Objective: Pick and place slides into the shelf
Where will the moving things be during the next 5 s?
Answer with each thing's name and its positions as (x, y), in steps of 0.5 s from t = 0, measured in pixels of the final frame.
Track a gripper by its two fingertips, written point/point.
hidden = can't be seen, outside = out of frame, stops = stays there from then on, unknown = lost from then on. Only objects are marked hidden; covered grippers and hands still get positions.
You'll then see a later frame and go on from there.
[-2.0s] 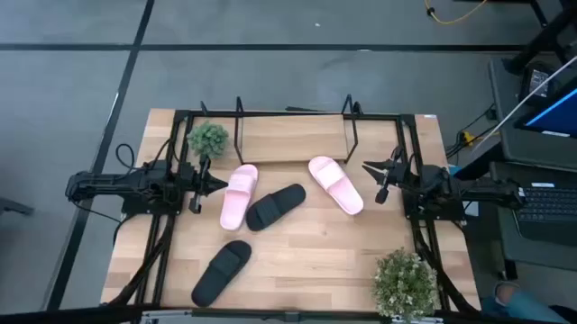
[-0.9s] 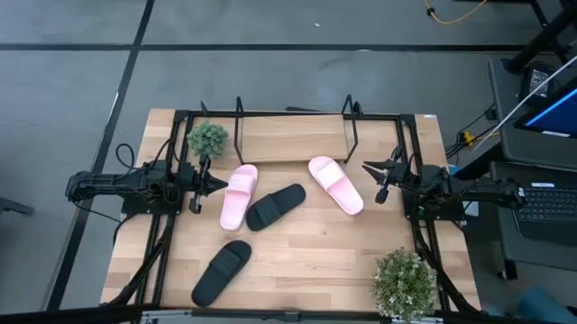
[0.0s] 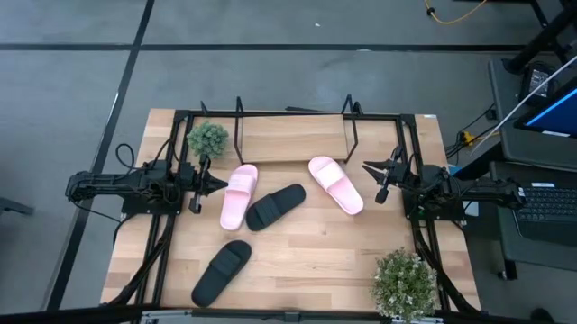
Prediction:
robot's right gripper: (363, 166)/(364, 163) (363, 166)/(364, 163) (363, 166)/(364, 163) (363, 166)/(364, 163) (363, 166)/(364, 163) (363, 166)/(364, 163) (363, 166)/(364, 163) (361, 173)/(362, 169) (360, 184)/(360, 180) (364, 178)/(363, 175) (363, 176)/(363, 176)

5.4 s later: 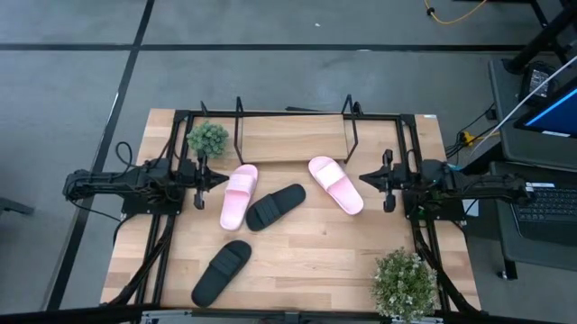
robot's left gripper: (229, 178)/(229, 178) (231, 179)/(231, 179) (231, 181)/(231, 181) (235, 190)/(235, 190) (234, 194)/(234, 194) (233, 198)/(233, 198) (234, 197)/(234, 197) (243, 194)/(243, 194) (249, 199)/(249, 199) (249, 202)/(249, 202) (253, 208)/(253, 208)

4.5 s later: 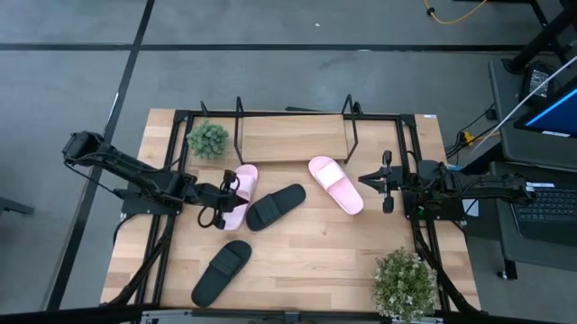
black slide sandal: (276, 207) (276, 207) (276, 207) (276, 207) (276, 207) (276, 207) (276, 207) (276, 207) (278, 202) (282, 189) (286, 177)
robot's left gripper: (249, 202)/(249, 202) (253, 208)/(253, 208) (254, 212)/(254, 212) (256, 208)/(256, 208) (257, 208)/(257, 208) (258, 204)/(257, 210) (258, 207)/(256, 213) (264, 208)/(261, 214) (264, 209)/(262, 212) (267, 205)/(267, 205) (273, 189)/(273, 189)

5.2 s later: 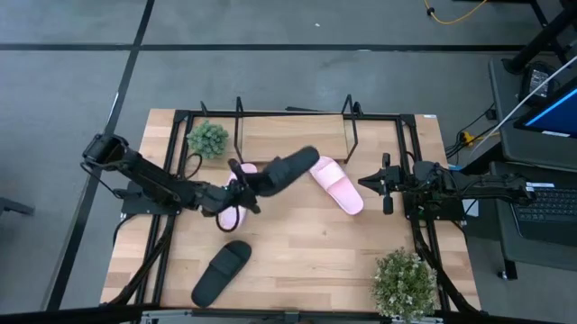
black slide sandal: (288, 172) (286, 144) (281, 133) (276, 135) (269, 136) (264, 135) (261, 138) (259, 138) (256, 138) stops
robot's left gripper: (269, 172)/(269, 172) (269, 142)/(269, 142) (274, 133)/(274, 133) (270, 134)/(270, 134) (265, 135)/(265, 135) (262, 133)/(262, 133) (258, 136)/(258, 136) (257, 135)/(257, 135) (253, 136)/(253, 136) (252, 136)/(252, 136) (252, 140)/(252, 140)

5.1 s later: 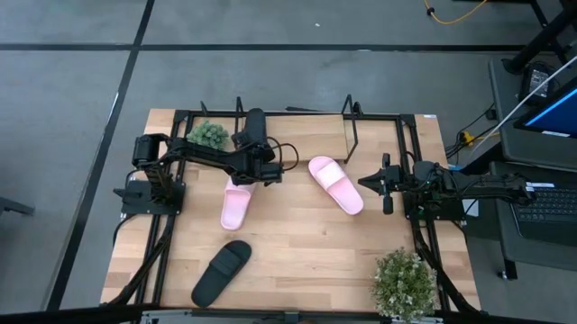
robot's left gripper: (252, 142)/(252, 142) (253, 145)/(253, 145) (254, 149)/(254, 149) (253, 148)/(253, 148) (252, 147)/(254, 150) (252, 145)/(255, 152) (254, 150)/(257, 157) (255, 149)/(258, 156) (248, 150)/(251, 155) (243, 169)/(243, 169) (231, 214)/(231, 214)

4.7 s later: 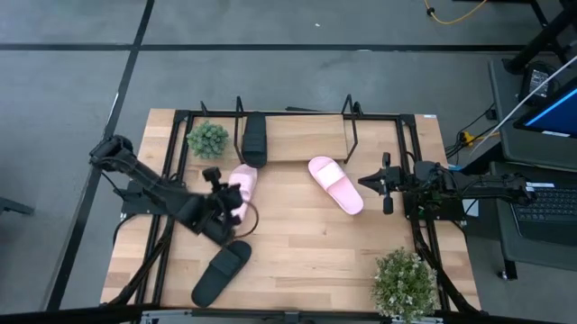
black slide sandal: (222, 273) (222, 273) (222, 273) (222, 273) (222, 273) (222, 273) (222, 273) (222, 273) (223, 272) (234, 262) (249, 236)
robot's left gripper: (239, 185)/(239, 185) (224, 226)/(224, 227) (221, 252)/(221, 252) (221, 275)/(221, 275) (221, 276)/(221, 276) (221, 276)/(221, 277) (221, 269)/(221, 276) (226, 259)/(226, 266) (228, 260)/(228, 261) (236, 252)/(236, 253) (250, 223)/(250, 223)

